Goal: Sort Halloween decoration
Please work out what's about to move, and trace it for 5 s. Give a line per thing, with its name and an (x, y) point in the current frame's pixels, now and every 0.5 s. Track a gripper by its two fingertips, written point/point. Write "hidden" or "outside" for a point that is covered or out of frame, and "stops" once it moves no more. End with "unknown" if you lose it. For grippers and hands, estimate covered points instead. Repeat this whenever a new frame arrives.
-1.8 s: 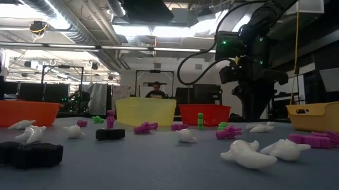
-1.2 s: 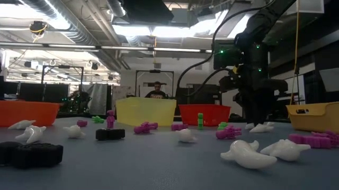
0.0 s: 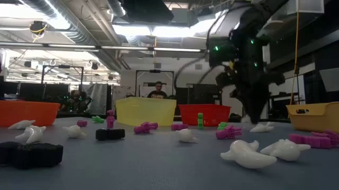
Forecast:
white ghost toy: (249, 120) (218, 98) (221, 124) (221, 124) (221, 124) (221, 124) (221, 124) (221, 124) (220, 124) (220, 113) (211, 100)
robot's right gripper: (252, 120)/(250, 120) (224, 94)/(223, 94) (217, 93)/(216, 92) (239, 105)/(235, 105) (222, 121)/(219, 118) (216, 119)/(215, 117) (218, 127)/(217, 123) (219, 129)/(218, 128) (220, 129)/(219, 128) (228, 115)/(227, 115) (206, 96)/(205, 95)

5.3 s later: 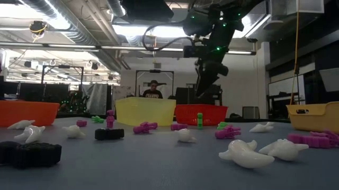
purple toy hand: (142, 129) (142, 129) (142, 129) (142, 129) (142, 129) (142, 129) (142, 129) (145, 122) (151, 105) (158, 89) (157, 87)
robot's left gripper: (170, 20)/(173, 15) (163, 28)/(166, 20) (159, 64)/(164, 58) (153, 95)/(159, 91) (149, 115)/(154, 115) (143, 131)/(147, 134) (144, 135)/(146, 136) (145, 135)/(145, 136) (157, 118)/(157, 118) (164, 84)/(165, 84) (154, 92)/(155, 92)
robot's right gripper: (197, 93)/(197, 91) (198, 93)/(197, 91) (215, 97)/(213, 94) (230, 83)/(227, 81) (247, 68)/(244, 68) (253, 70)/(250, 71) (237, 72)/(234, 73) (230, 86)/(227, 86) (229, 106)/(225, 104) (230, 108)/(226, 106) (234, 110)/(229, 108)

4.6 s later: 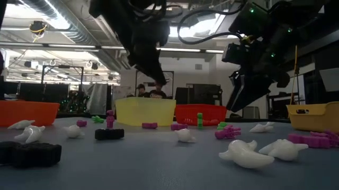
white ghost toy: (259, 129) (259, 129) (259, 129) (259, 129) (259, 129) (259, 129) (259, 129) (258, 128) (248, 118) (236, 106) (224, 93)
purple toy hand: (159, 85) (157, 88) (154, 90) (153, 122) stops
robot's left gripper: (164, 84)/(164, 84) (152, 93)/(153, 93) stops
robot's right gripper: (231, 108)/(227, 107) (236, 111)/(231, 110) (251, 117)/(243, 116) (260, 118)/(251, 119) (263, 118)/(252, 118) (260, 119)/(249, 117) (261, 124)/(250, 121) (261, 133)/(249, 130) (259, 134)/(254, 132) (255, 129)/(249, 127) (223, 93)/(220, 90)

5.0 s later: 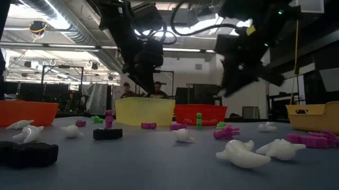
robot's left gripper: (151, 92)/(155, 93) (151, 92)/(155, 93) (151, 92)/(155, 93) (151, 92)/(155, 93) (164, 84)/(169, 83) (185, 69)/(189, 65) (184, 100)/(190, 99) (180, 126)/(187, 128) (180, 126)/(186, 128) (182, 130)/(186, 131) (183, 130)/(184, 131)
robot's right gripper: (223, 93)/(220, 90) (211, 87)/(209, 84) (206, 88)/(205, 85) stops

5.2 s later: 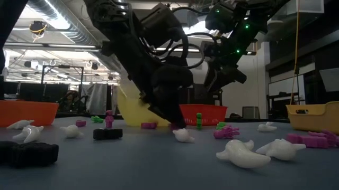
purple toy figure: (177, 126) (180, 100) (157, 81) (140, 93) (135, 115) (132, 123) stops
green toy hand: (98, 120) (98, 120) (98, 120) (98, 120) (98, 120) (98, 120) (98, 120) (98, 120) (97, 118) (95, 115) (92, 106)
robot's left gripper: (182, 127)/(183, 127) (187, 97)/(188, 97) (159, 80)/(160, 80) (146, 87)/(148, 87) (142, 85)/(146, 85) (121, 74)/(124, 74) (103, 99)/(103, 100) (98, 118)/(98, 120) (96, 123)/(96, 124) (96, 123)/(96, 123) (94, 110)/(94, 111)

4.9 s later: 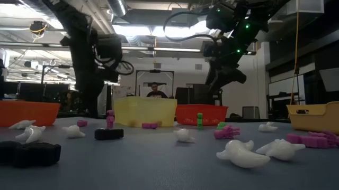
green toy hand: (94, 113) (84, 81) hidden hidden hidden hidden hidden hidden hidden hidden hidden
robot's left gripper: (96, 115)/(96, 115) (84, 83)/(84, 83) (32, 75)/(32, 75) (22, 83)/(19, 84) (27, 84)/(23, 85) (27, 84)/(23, 85) (35, 85)/(32, 87) stops
robot's right gripper: (210, 88)/(207, 82) (222, 89)/(218, 82) (225, 90)/(220, 84) (224, 91)/(218, 86) (228, 90)/(223, 91) (246, 82)/(237, 88) (248, 89)/(243, 90) (258, 109)/(252, 108) (264, 126)/(257, 124) (265, 131)/(258, 128) (262, 130)/(260, 129)

